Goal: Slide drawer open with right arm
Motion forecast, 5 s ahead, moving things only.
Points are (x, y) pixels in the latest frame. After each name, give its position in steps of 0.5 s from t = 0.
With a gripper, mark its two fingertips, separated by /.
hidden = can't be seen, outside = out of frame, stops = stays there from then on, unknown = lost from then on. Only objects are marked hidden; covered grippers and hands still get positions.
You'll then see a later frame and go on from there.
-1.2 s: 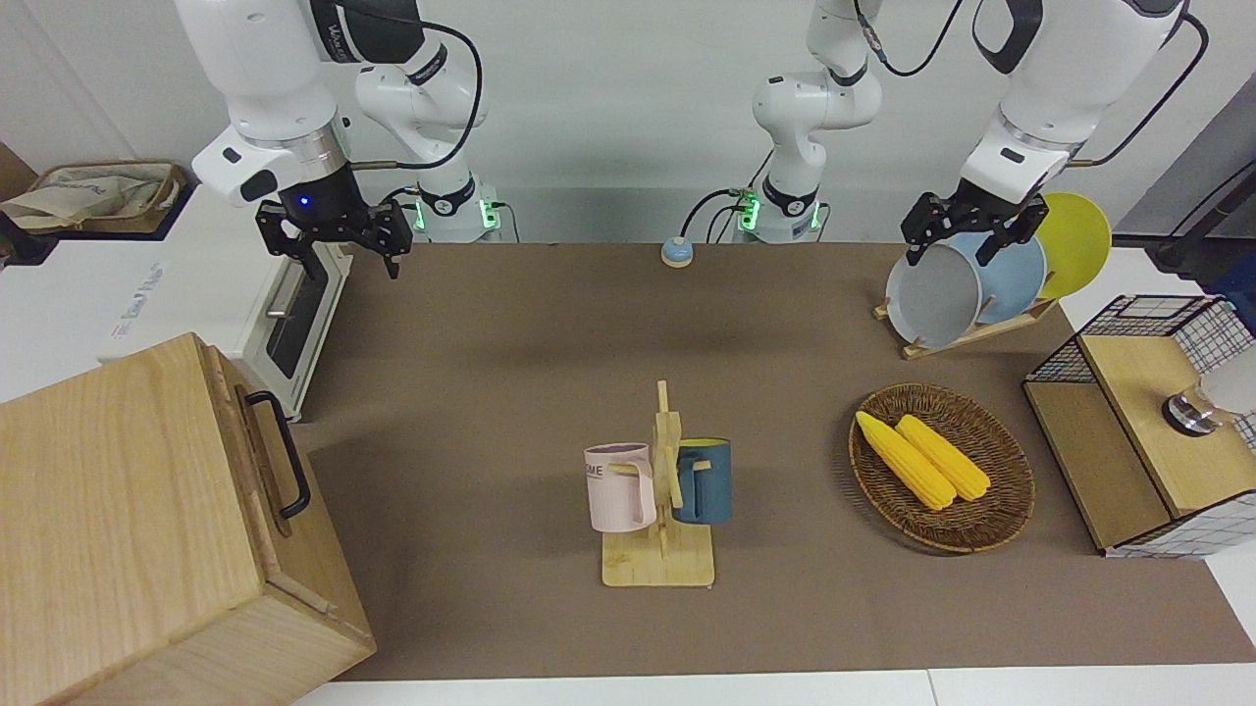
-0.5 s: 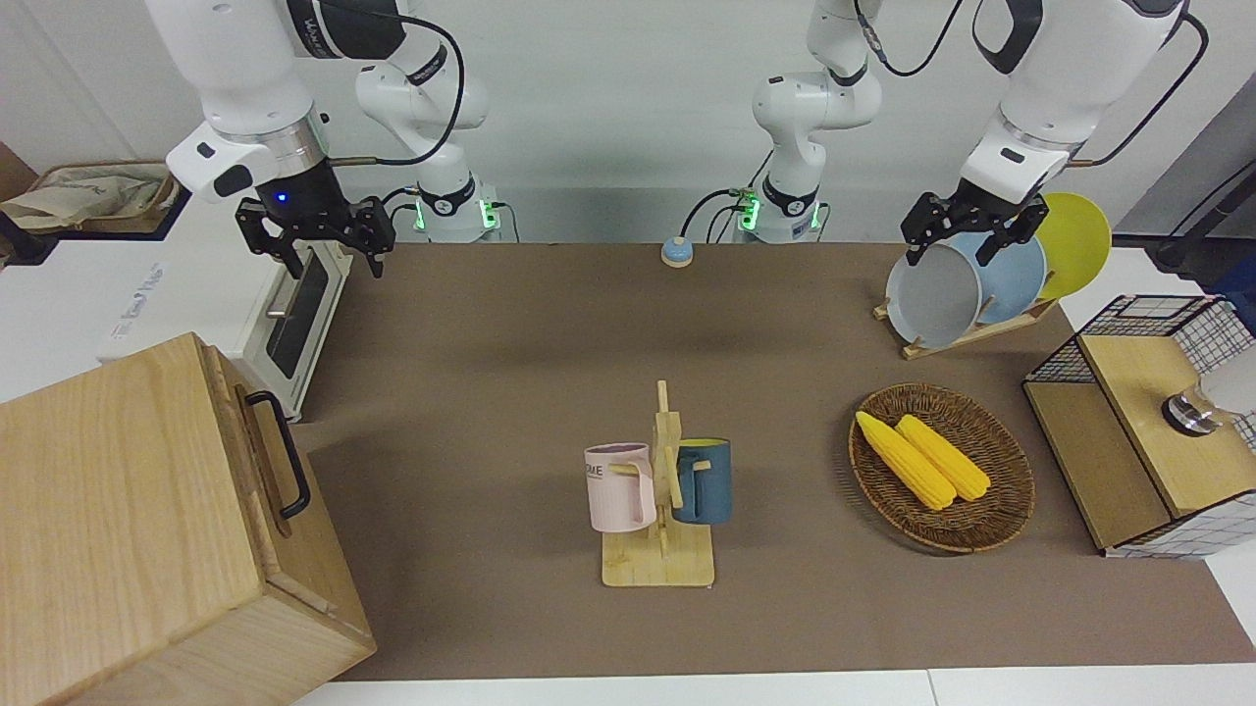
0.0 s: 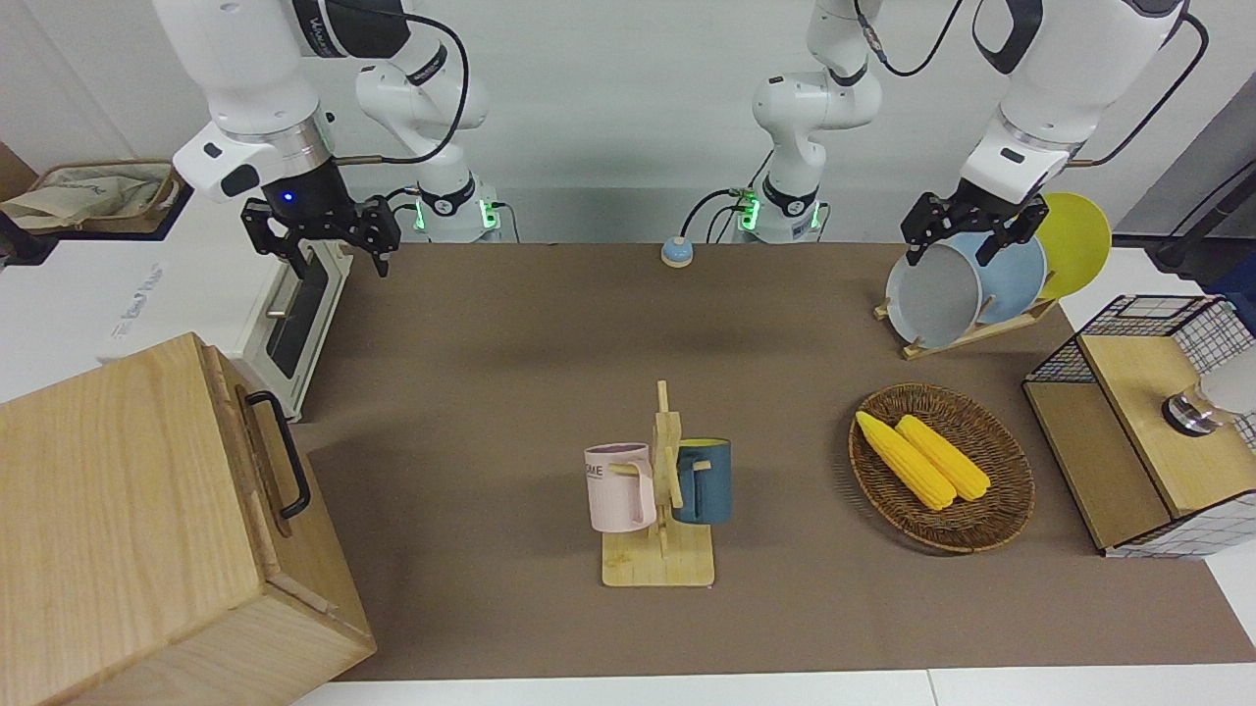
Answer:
wooden drawer with black handle: (149, 522) (149, 522) (149, 522) (149, 522) (149, 522) (149, 522) (149, 522) (149, 522) (149, 522) (182, 508) (228, 488)
left gripper: (302, 277)/(385, 277) (304, 273)/(386, 271) (319, 263)/(404, 277) (354, 294)/(427, 322) (350, 341)/(408, 374) (314, 378)/(363, 410) (278, 415)/(318, 446) (251, 437)/(286, 460) (259, 449)/(275, 461) (298, 434)/(308, 444) (345, 412)/(355, 422)

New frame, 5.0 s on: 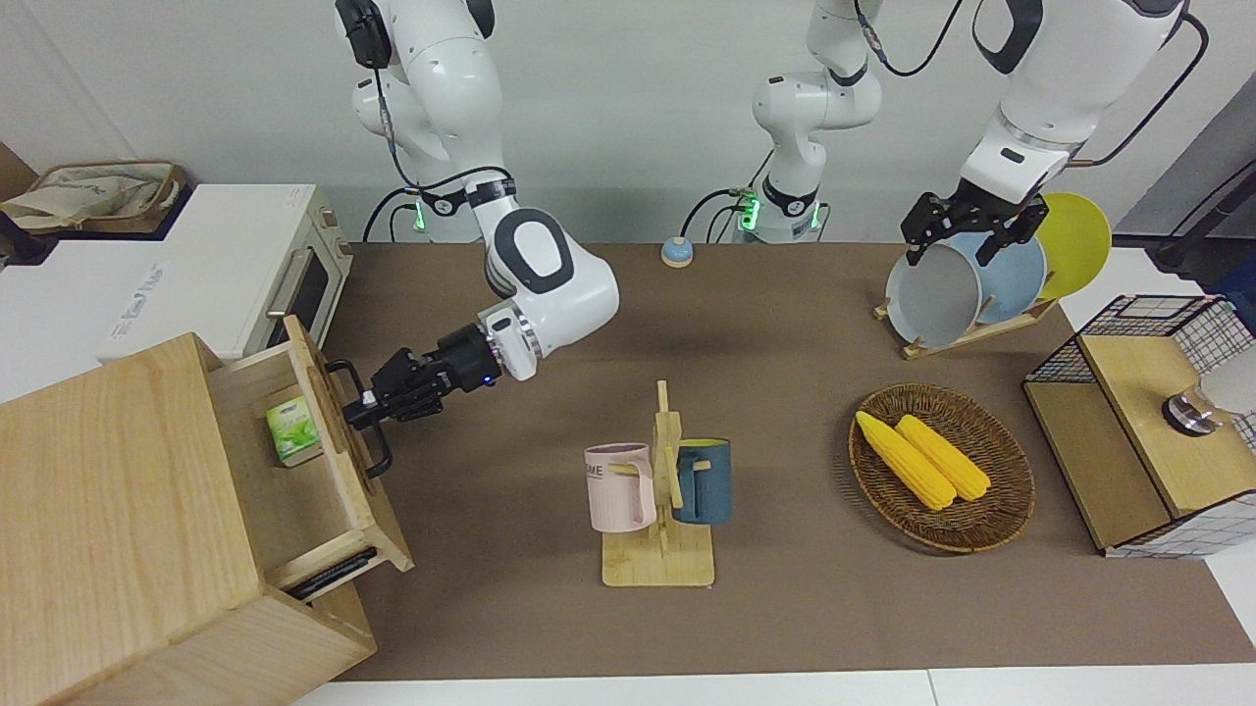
wooden drawer with black handle: (228, 488) (305, 453) (332, 441) (348, 433) stops
small green packet: (294, 429) (375, 395) (402, 381) (419, 373) stops
left gripper: (345, 412)/(355, 422) (426, 373)/(434, 385) (454, 359)/(461, 371) (468, 350)/(477, 363) (468, 345)/(479, 365) (477, 332)/(491, 365) (492, 313)/(513, 355) (523, 279)/(558, 320) (508, 260)/(560, 296) (449, 252)/(522, 278) (382, 265)/(457, 277)

